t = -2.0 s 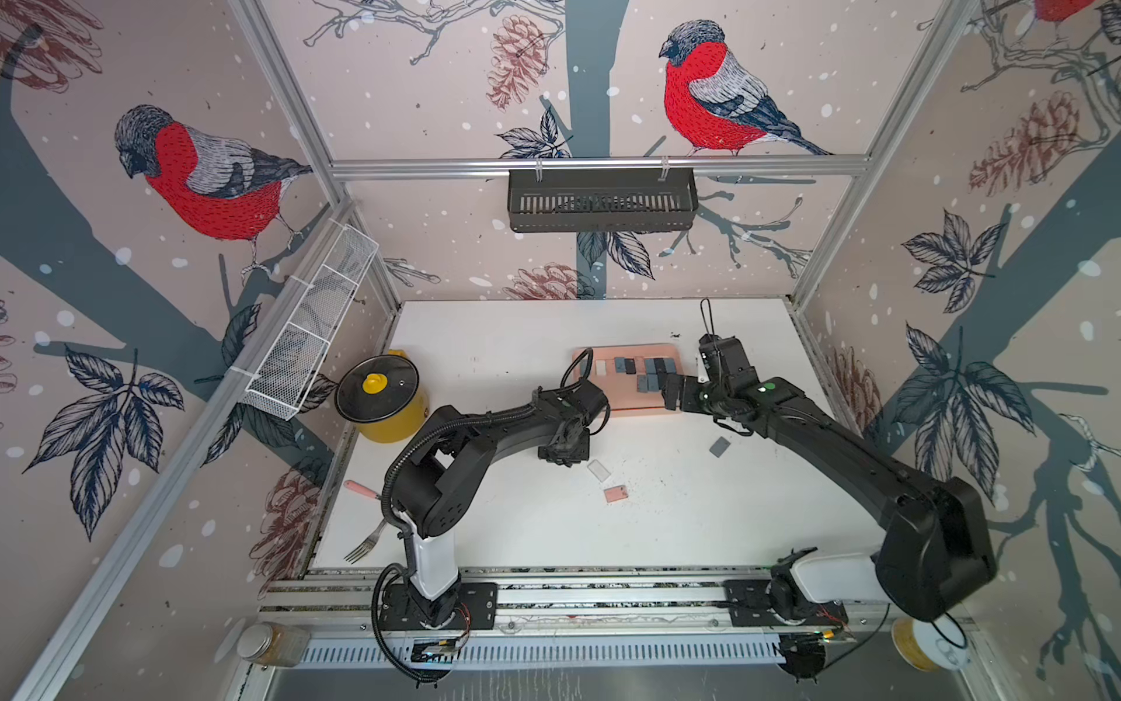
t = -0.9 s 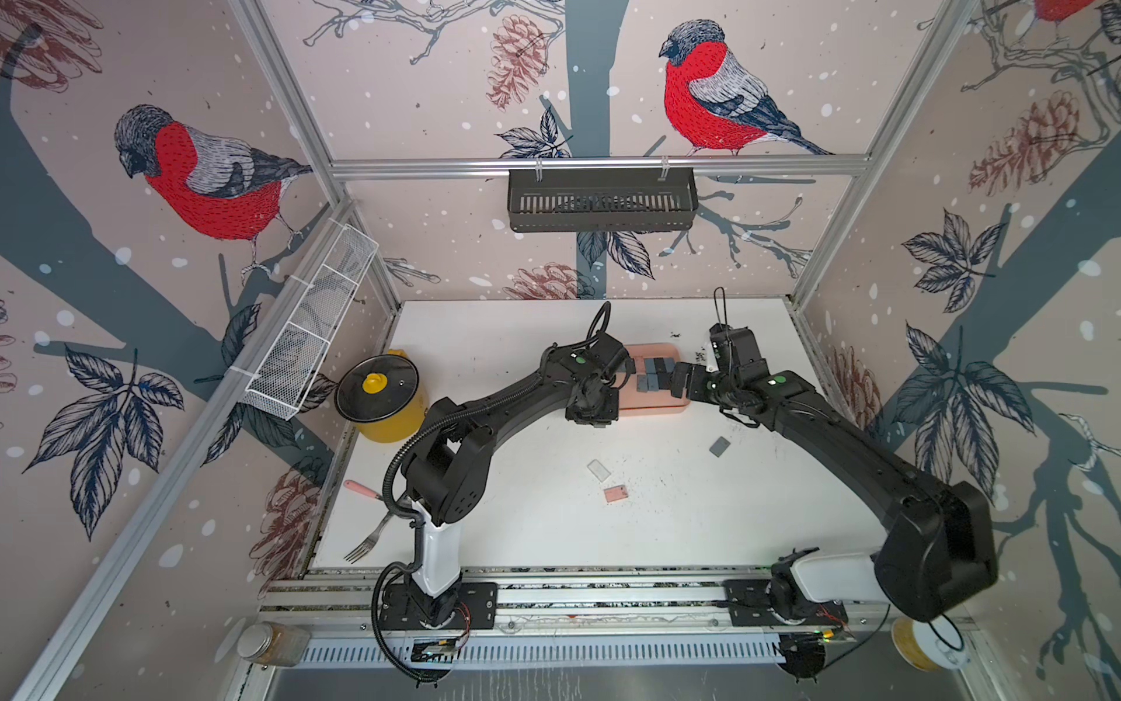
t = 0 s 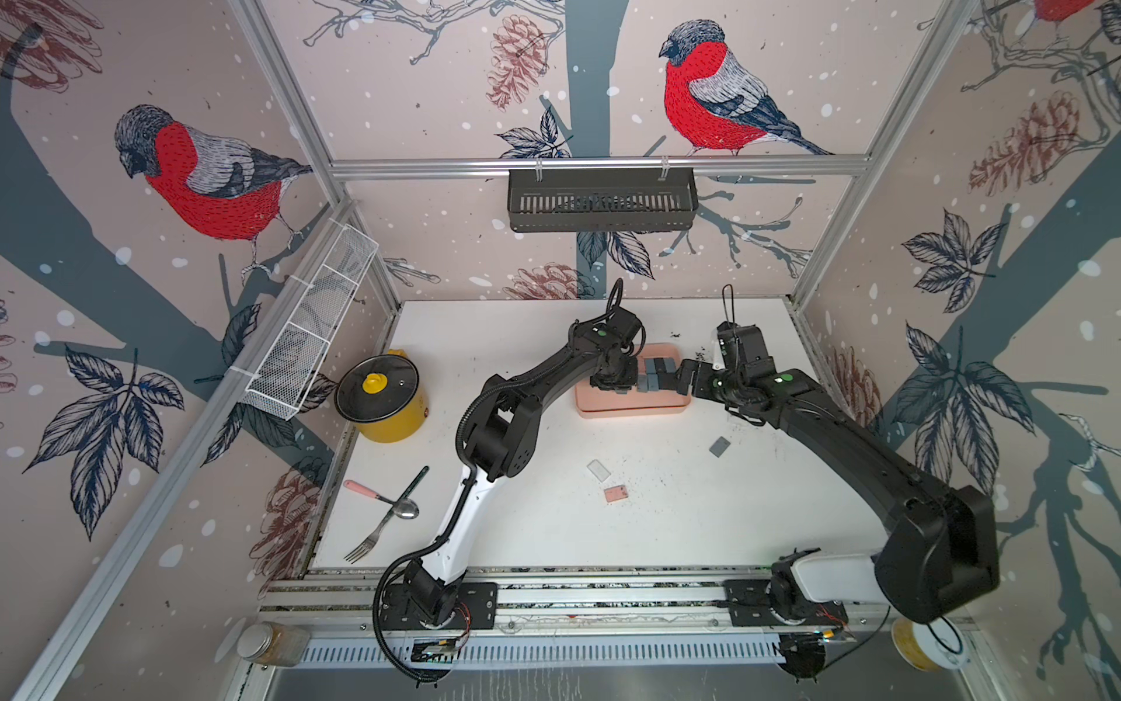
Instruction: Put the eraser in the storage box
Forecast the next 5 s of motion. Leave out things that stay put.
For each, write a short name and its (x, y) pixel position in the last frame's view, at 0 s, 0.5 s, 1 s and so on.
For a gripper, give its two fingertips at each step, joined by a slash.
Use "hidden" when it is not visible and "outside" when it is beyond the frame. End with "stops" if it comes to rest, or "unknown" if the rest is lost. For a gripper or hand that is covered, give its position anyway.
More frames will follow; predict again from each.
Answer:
left gripper: (611, 389)/(624, 389) (618, 389)/(631, 389) (618, 387)/(632, 387) (620, 387)/(635, 387) (623, 382)/(638, 381) (634, 367)/(644, 359) (647, 354)/(649, 337) (644, 372)/(644, 351) (640, 398)/(641, 378) (637, 415)/(639, 397) (630, 406)/(630, 389)
right gripper: (680, 365)/(676, 389) (681, 366)/(678, 391) (681, 368)/(678, 393) (683, 368)/(679, 393) (684, 368)/(680, 393) (688, 370)/(682, 395) (696, 378)/(690, 404) (704, 396)/(699, 420) (700, 416)/(695, 438) (694, 433)/(690, 451) (699, 440)/(695, 455)

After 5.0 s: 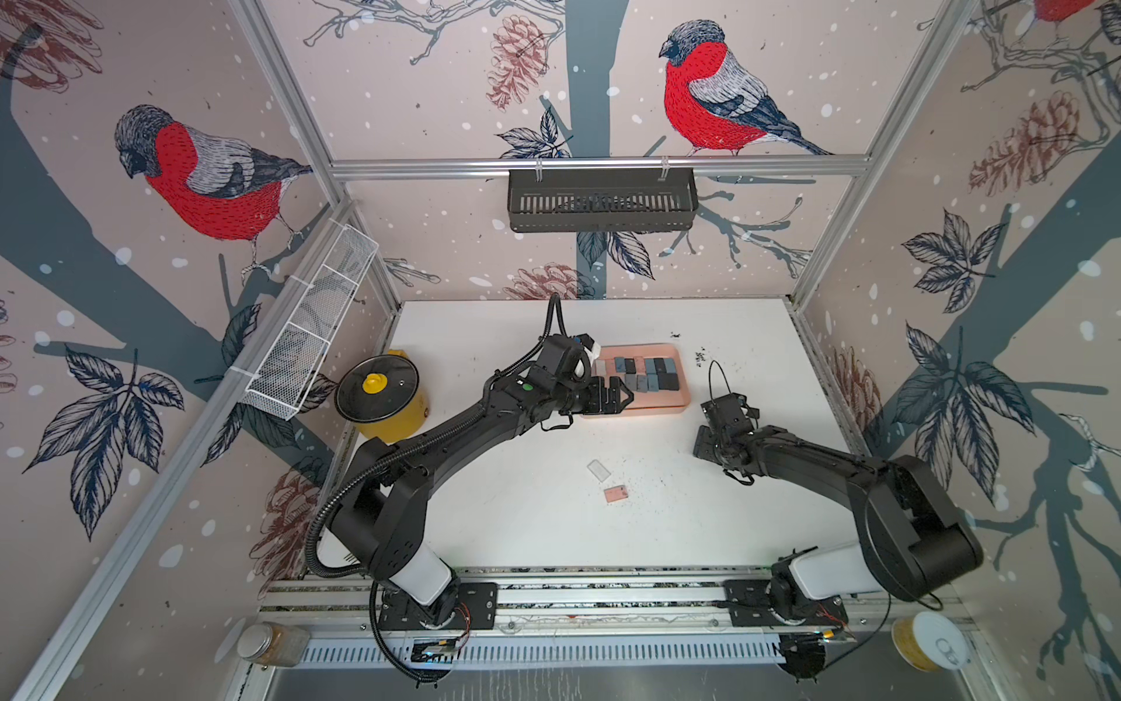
left gripper: (631, 407)/(631, 389) (629, 403)/(629, 386) (629, 403)/(629, 385) (628, 402)/(628, 385) (627, 402)/(627, 384) (626, 400)/(626, 382) (624, 398)/(624, 379) (593, 380)/(589, 361) (579, 372)/(574, 354) stops
right gripper: (699, 440)/(695, 456) (699, 440)/(697, 452) (698, 439)/(696, 451) (694, 440)/(693, 452) (691, 441)/(689, 454) (682, 423)/(681, 435) (670, 398)/(670, 410) (630, 376)/(632, 389) (604, 373)/(606, 386) stops

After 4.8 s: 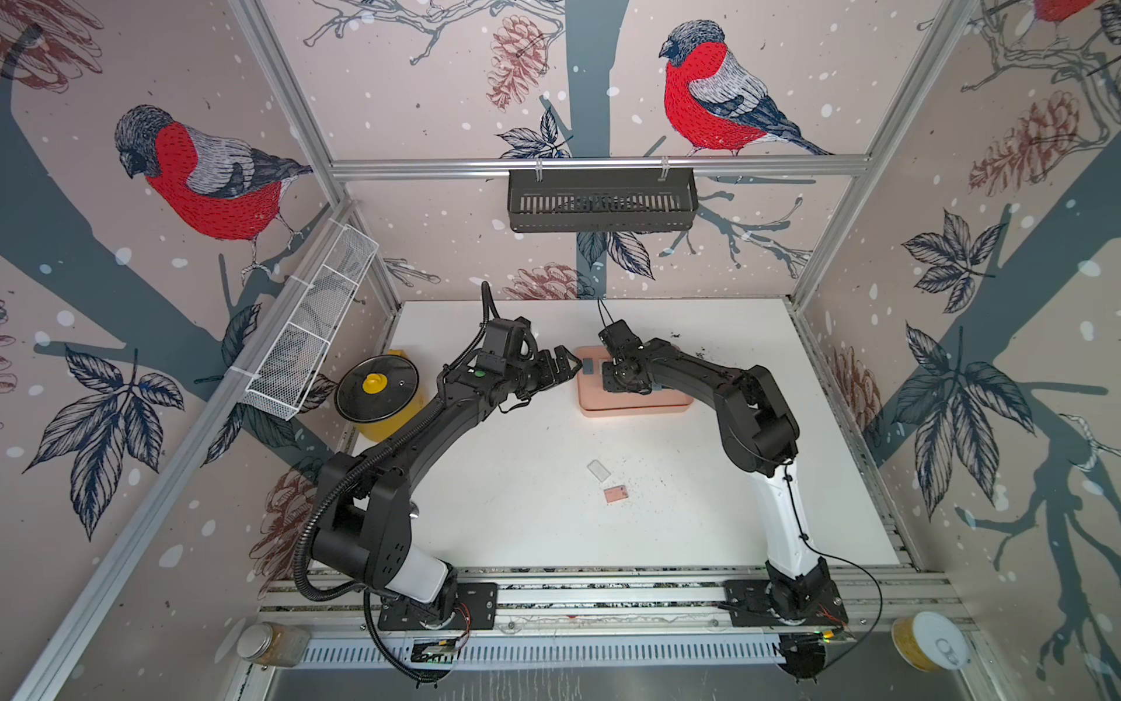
left gripper: (580, 372)/(575, 354) (580, 370)/(575, 353) (580, 369)/(575, 352) (580, 368)/(575, 352) (580, 368)/(575, 352) (580, 368)/(575, 352) (571, 364)/(565, 347) (554, 364)/(549, 342) (541, 376)/(536, 351) (561, 424)/(561, 398) (574, 458)/(593, 429)
right gripper: (606, 379)/(608, 391) (601, 374)/(603, 389) (596, 374)/(600, 390) (596, 379)/(601, 395) (601, 380)/(606, 396) (603, 380)/(608, 394) (605, 366)/(609, 382) (626, 365)/(628, 384) (644, 371)/(646, 394) (656, 380)/(657, 406) (667, 387)/(667, 413)

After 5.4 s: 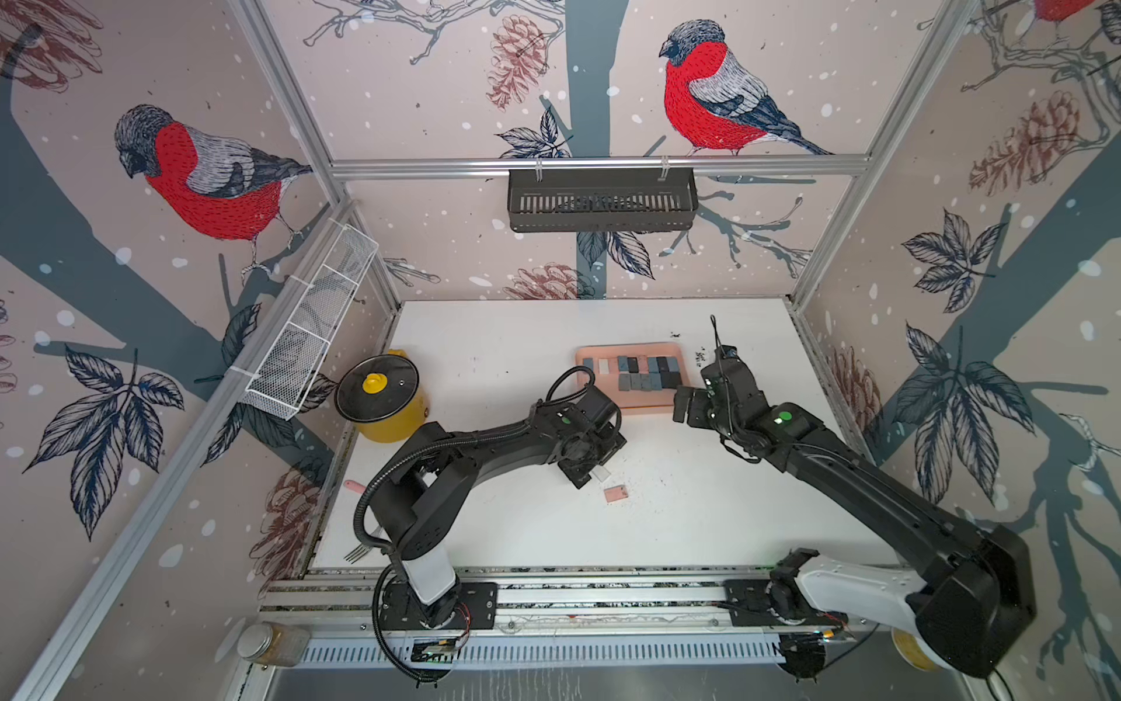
left gripper: (585, 485)/(618, 454) (589, 487)/(625, 456) (589, 487)/(622, 459) (590, 480)/(617, 464) (590, 475)/(610, 469) (589, 473)/(604, 471) (581, 467)/(595, 466) (570, 458)/(584, 458) (566, 446)/(580, 446) (583, 414)/(595, 413) (590, 387)/(604, 386)
right gripper: (676, 393)/(674, 419) (690, 391)/(687, 417) (685, 389)/(683, 415) (689, 388)/(687, 414) (692, 386)/(690, 413) (696, 384)/(693, 411) (697, 385)/(695, 411) (696, 384)/(694, 411) (694, 381)/(692, 407) (694, 372)/(692, 398) (692, 369)/(691, 395)

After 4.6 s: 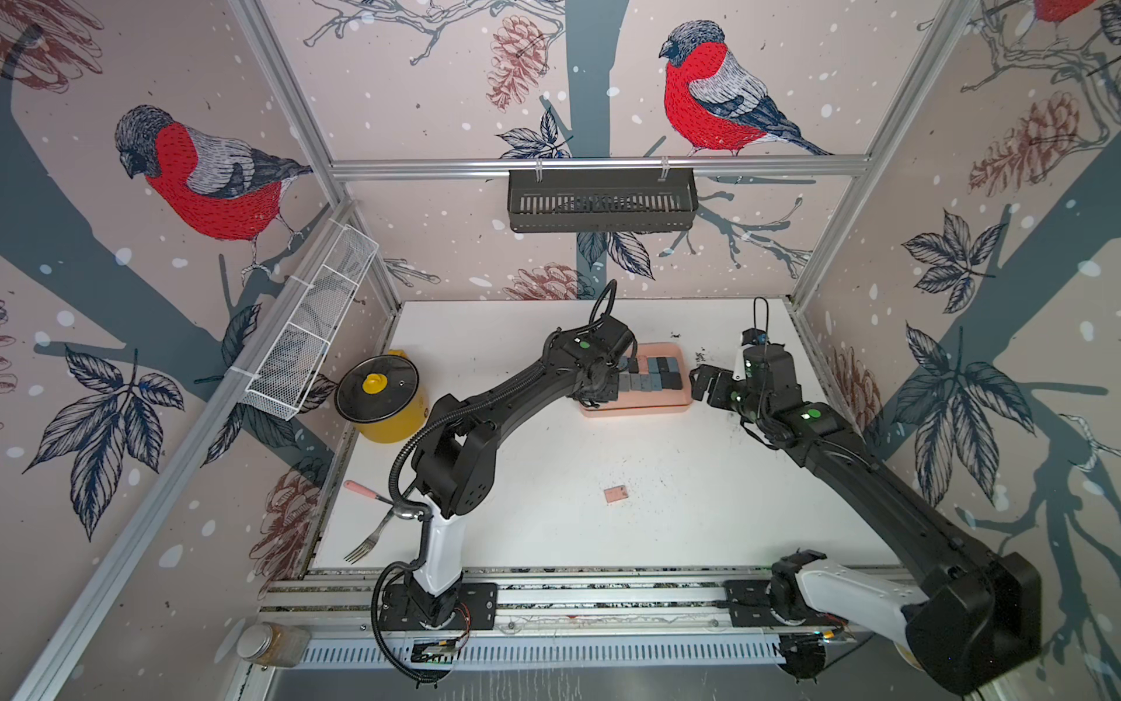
left gripper: (587, 407)/(599, 405) (591, 382)/(605, 382) (594, 386)/(608, 386) (594, 387)/(608, 387) (594, 387)/(608, 387) (592, 386)/(608, 386) (587, 386)/(606, 385) (606, 384)/(617, 373) (624, 382)/(626, 365) stops

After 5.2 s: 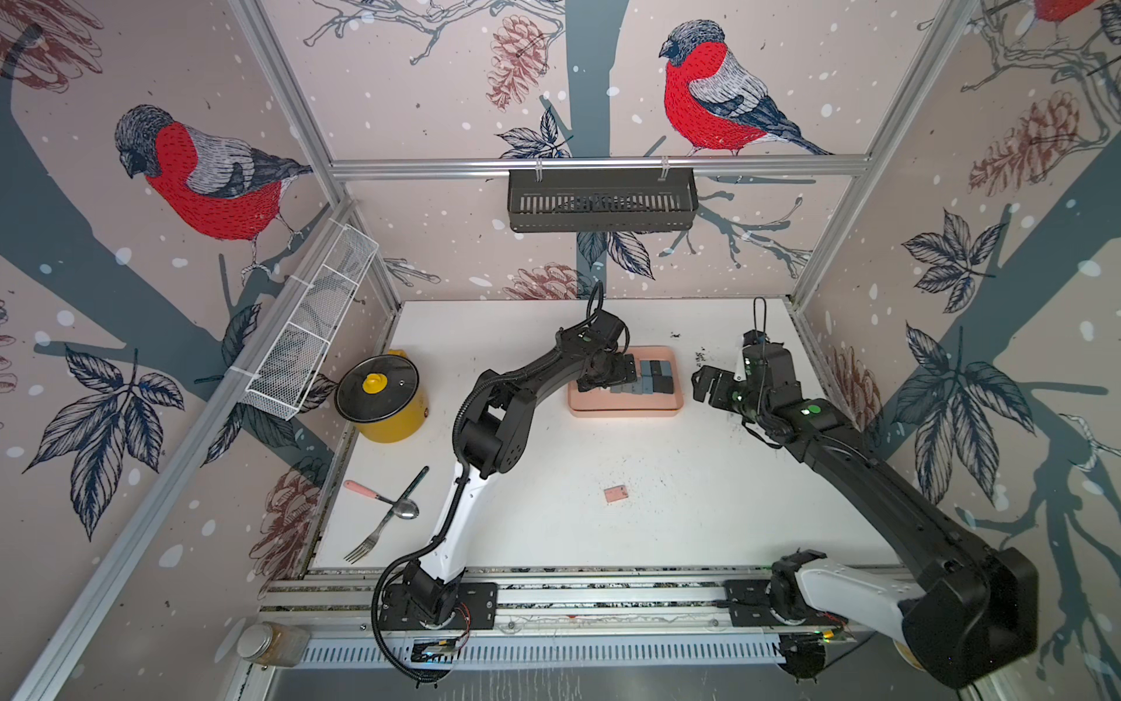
left gripper: (631, 379)/(632, 361) (635, 381)/(637, 362) (637, 380)/(638, 359) (631, 370)/(631, 345) (598, 387)/(596, 363) (574, 427)/(569, 406) (569, 439)/(560, 420) stops
right gripper: (695, 372)/(694, 398) (695, 372)/(694, 398) (694, 372)/(692, 398) (690, 372)/(688, 398) (658, 407)/(659, 435) (629, 468)/(638, 497) (615, 491)/(628, 519) (608, 466)/(617, 492) stops

